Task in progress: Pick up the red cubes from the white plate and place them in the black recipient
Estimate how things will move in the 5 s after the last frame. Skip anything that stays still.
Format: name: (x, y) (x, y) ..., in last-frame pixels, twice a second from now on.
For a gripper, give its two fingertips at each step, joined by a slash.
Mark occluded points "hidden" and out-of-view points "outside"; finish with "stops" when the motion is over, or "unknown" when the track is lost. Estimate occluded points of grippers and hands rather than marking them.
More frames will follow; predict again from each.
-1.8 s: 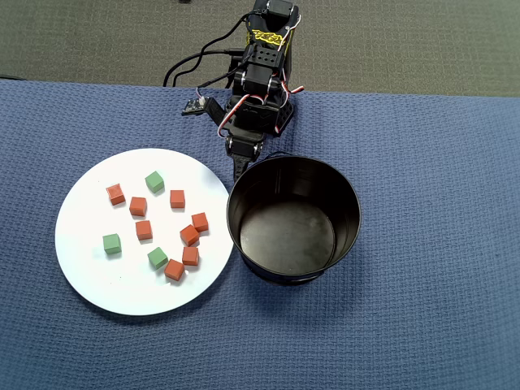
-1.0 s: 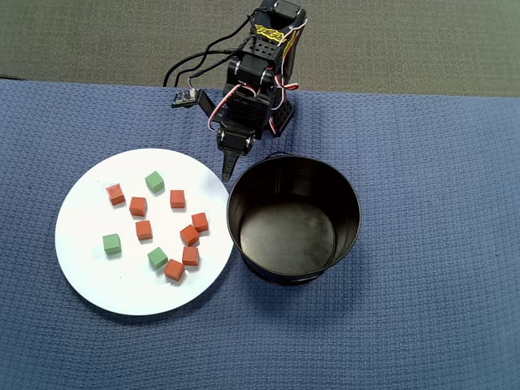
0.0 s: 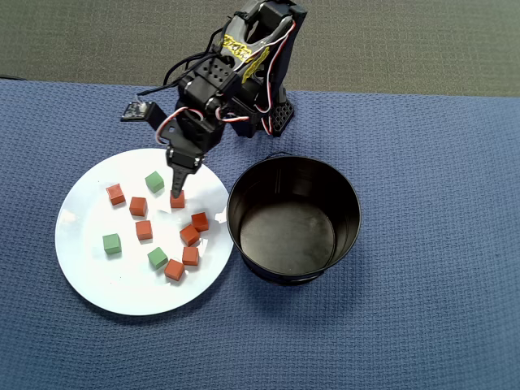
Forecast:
red cube: (177, 198) (177, 198) (178, 195) (181, 189) (190, 184) (284, 206) (320, 228) stops
gripper: (182, 182)/(178, 191) (174, 190)/(170, 201) (178, 196)/(177, 206) (178, 198)/(178, 201) (192, 183)/(192, 185) (286, 201)/(288, 205) (237, 202)/(249, 224) (177, 195)/(190, 215) (172, 203)/(182, 217) (181, 217)/(190, 231) (194, 213)/(203, 226)

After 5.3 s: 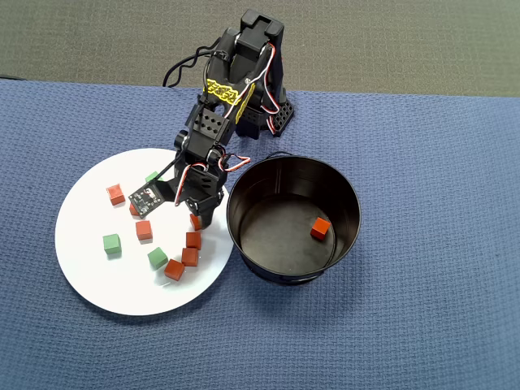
red cube: (198, 220) (195, 210) (206, 181) (243, 204) (281, 228) (288, 232) stops
gripper: (192, 215)/(196, 222) (191, 209)/(192, 212) (201, 179)/(202, 181) (283, 191)/(286, 194) (205, 190)/(208, 208) (130, 172)/(113, 182) (112, 171)/(91, 177) (112, 179)/(93, 187) (115, 188)/(97, 197) (119, 191)/(101, 201) (121, 190)/(103, 200)

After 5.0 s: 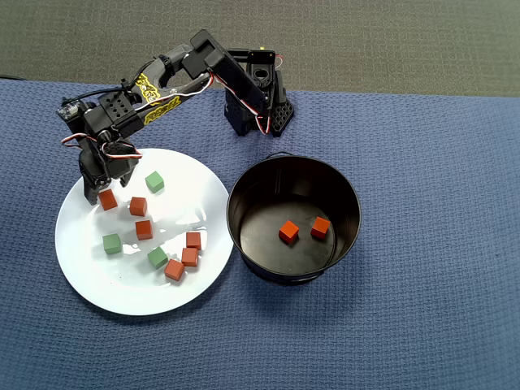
red cube: (107, 199) (108, 200) (108, 200) (109, 200) (108, 190) (149, 200) (217, 222) (286, 245) (313, 253) stops
gripper: (121, 190)/(103, 200) (121, 193)/(105, 203) (118, 197)/(107, 204) (117, 197)/(108, 203) (115, 193)/(112, 195) (122, 188)/(119, 189) (221, 203)/(219, 205) (271, 214)/(270, 236) (155, 198)/(147, 214) (124, 186)/(117, 202) (127, 184)/(119, 201)

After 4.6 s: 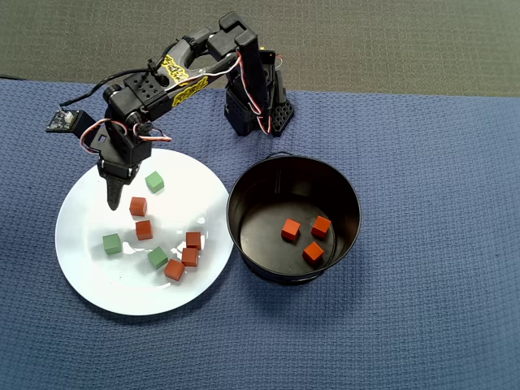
red cube: (290, 230) (290, 230) (290, 230) (290, 230) (290, 230) (289, 233) (288, 237) (286, 241) stops
red cube: (138, 206) (138, 206) (138, 206) (139, 207) (139, 207) (172, 208) (225, 211) (279, 213) (289, 214) stops
gripper: (124, 186)/(116, 202) (128, 186)/(120, 203) (136, 194)/(129, 212) (138, 201)/(133, 219) (141, 204)/(139, 209) (129, 196)/(128, 199) (206, 203)/(206, 205) (268, 201)/(279, 228) (162, 203)/(153, 225) (149, 211)/(141, 231) (145, 221)/(136, 240)

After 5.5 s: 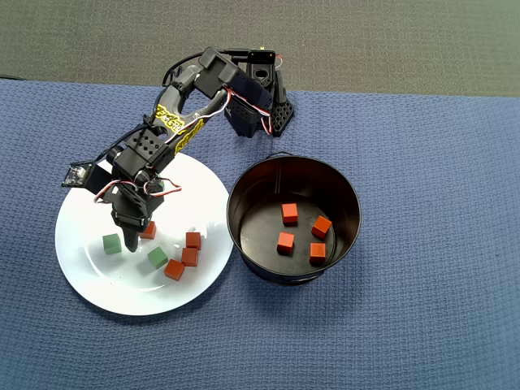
red cube: (147, 229) hidden hidden hidden (267, 194) (304, 204) stops
gripper: (145, 224)/(137, 243) (151, 228)/(144, 246) (153, 229)/(152, 231) (142, 212)/(141, 214) (257, 192)/(258, 194) (249, 196)/(257, 228) (178, 208)/(175, 230) (180, 219)/(178, 246) (174, 228)/(172, 255) (167, 242)/(163, 269) (170, 244)/(165, 270)

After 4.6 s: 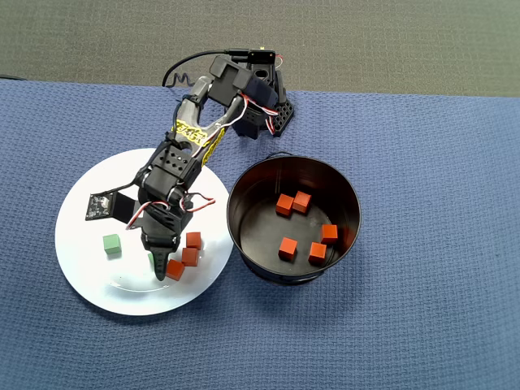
gripper: (167, 244)/(163, 271) (170, 246)/(165, 272) (179, 255)/(175, 279) (185, 257)/(183, 273) (179, 258)/(176, 275) (174, 256)/(172, 268) (168, 256)/(166, 264) (168, 256)/(166, 266) (169, 257)/(164, 276) (181, 256)/(177, 274) (181, 258)/(179, 266)

